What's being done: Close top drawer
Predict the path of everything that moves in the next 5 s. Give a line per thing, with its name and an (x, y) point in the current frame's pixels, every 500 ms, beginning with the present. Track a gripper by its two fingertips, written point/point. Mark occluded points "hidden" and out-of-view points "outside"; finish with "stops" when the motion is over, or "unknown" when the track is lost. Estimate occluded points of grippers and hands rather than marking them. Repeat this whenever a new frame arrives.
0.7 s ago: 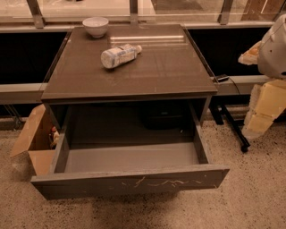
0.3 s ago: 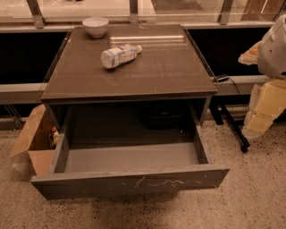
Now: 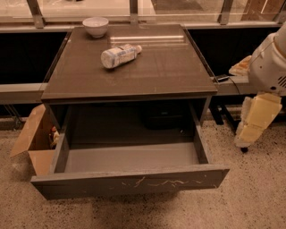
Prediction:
gray scratched drawer: (130, 151) (130, 151) (130, 151) (130, 151) (130, 151) (130, 151) (130, 151) (130, 151) (130, 151) (130, 147) (130, 137)
robot gripper: (230, 72)/(239, 144) (219, 84)/(231, 154) (207, 111)/(215, 158) (197, 138)/(200, 160) (191, 151)/(194, 163) (185, 165)/(188, 171) (181, 183)/(184, 189) (178, 186)/(181, 192) (175, 189)/(177, 195) (174, 179)/(179, 200) (174, 159)/(188, 216)

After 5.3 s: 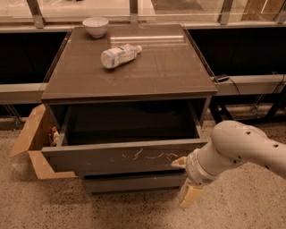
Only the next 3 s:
gray scratched drawer: (130, 133) (130, 133) (130, 132) (130, 131) (130, 130) (130, 123) (130, 117)
robot gripper: (172, 165)/(181, 205) (174, 162)/(180, 184) (177, 159)/(178, 163) (177, 155)/(179, 159) (177, 153)/(179, 157) (179, 142)/(186, 167) (181, 131)/(194, 178)

